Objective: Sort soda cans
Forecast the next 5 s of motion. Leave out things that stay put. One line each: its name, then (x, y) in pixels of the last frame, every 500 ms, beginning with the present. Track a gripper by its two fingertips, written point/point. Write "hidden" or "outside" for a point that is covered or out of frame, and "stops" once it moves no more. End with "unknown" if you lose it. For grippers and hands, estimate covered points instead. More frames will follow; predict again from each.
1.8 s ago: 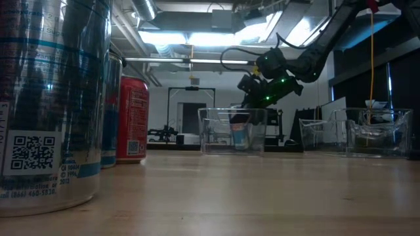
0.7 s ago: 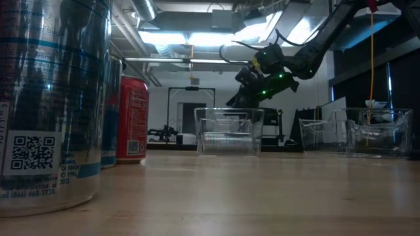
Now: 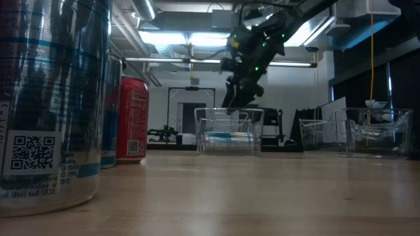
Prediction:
silver and blue slim can: (228, 142) (228, 142) (228, 142) (225, 119) (225, 86) (249, 72) (248, 65) (232, 51) (230, 32) stops
robot's left gripper: (126, 67)/(120, 62) (127, 64)/(121, 60) (127, 64)/(121, 60) (127, 64)/(121, 60) (128, 63)/(121, 59) (133, 60)/(127, 55) (159, 41)/(153, 34) (199, 30)/(196, 20) (222, 14)/(220, 4) (220, 20)/(219, 14) (217, 12)/(216, 7)
robot's right gripper: (228, 114)/(223, 110) (226, 136)/(222, 131) (230, 151)/(224, 146) (223, 137)/(219, 133) (226, 91)/(221, 88) (250, 76)/(239, 69) (244, 88)/(239, 78) (219, 47)/(219, 40) (217, 31)/(217, 25) stops

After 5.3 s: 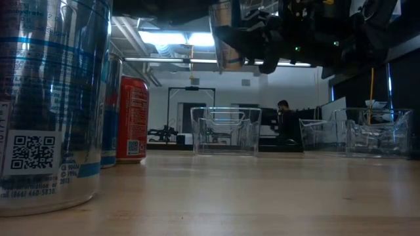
silver and blue slim can: (227, 33) (223, 32) (210, 28) (210, 27) (209, 22) (204, 25) (212, 43) (232, 65) (239, 97) (245, 122) (247, 124)
robot's left gripper: (217, 5)/outside outside outside outside outside outside (214, 28)/(221, 20) (238, 66)/(246, 58) (247, 90)/(256, 83) (252, 106)/(261, 100) (253, 112)/(262, 106)
robot's right gripper: (215, 31)/(217, 24) (211, 28)/(213, 21) (199, 25)/(202, 18) (199, 25)/(202, 18) (198, 26)/(202, 17) (216, 33)/(216, 15) (243, 68)/(236, 47) (267, 84)/(257, 58) (277, 94)/(268, 66) stops

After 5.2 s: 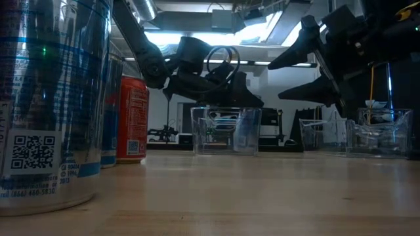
robot's left gripper: (252, 112)/(263, 106) (250, 106)/(262, 100) (235, 66)/(242, 59) (182, 20)/outside (127, 51)/(103, 26) (127, 52)/(102, 30) (120, 29)/outside (55, 36)/outside outside outside outside
robot's right gripper: (278, 97)/(268, 69) (279, 99)/(268, 71) (280, 100)/(269, 73) (280, 100)/(269, 73) (274, 75)/(264, 52) (266, 63)/(259, 38) (271, 80)/(261, 53) stops

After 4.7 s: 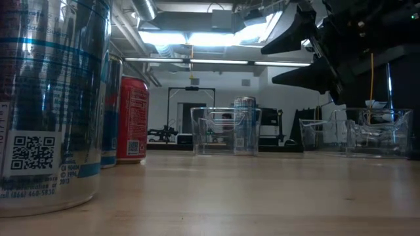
silver and blue slim can: hidden hidden hidden hidden hidden hidden hidden (123, 14) (149, 33) (194, 63) (203, 93)
robot's left gripper: outside outside outside outside outside outside outside outside (158, 23)/(162, 15) (193, 61)/(200, 58) (200, 87)/(207, 85)
robot's right gripper: (271, 81)/(261, 53) (271, 81)/(261, 53) (272, 82)/(261, 54) (272, 82)/(261, 54) (272, 82)/(261, 54) (272, 82)/(261, 54) (272, 82)/(261, 54) (271, 81)/(261, 53) (272, 82)/(261, 54) (275, 91)/(263, 61) (274, 107)/(261, 77)

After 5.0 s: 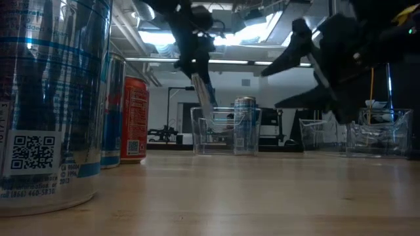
silver and blue slim can: (203, 93) (206, 112) (205, 118) (204, 125) (206, 128) (209, 130) stops
robot's left gripper: (200, 87)/(207, 85) (203, 105)/(211, 103) (201, 109)/(210, 107) (200, 120)/(209, 119) (201, 120)/(212, 118) (196, 100)/(207, 98) (194, 56)/(201, 48) (180, 7)/outside outside outside outside

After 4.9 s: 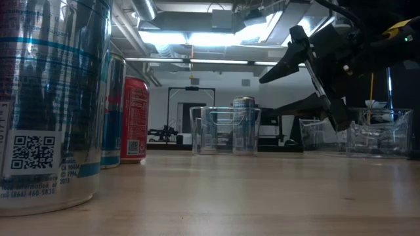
silver and blue slim can: hidden hidden hidden hidden hidden hidden hidden hidden hidden (134, 15) (164, 23)
robot's left gripper: outside outside outside/(7, 14) outside outside outside outside outside/(2, 13) outside (129, 3)/outside (182, 30)/(190, 23)

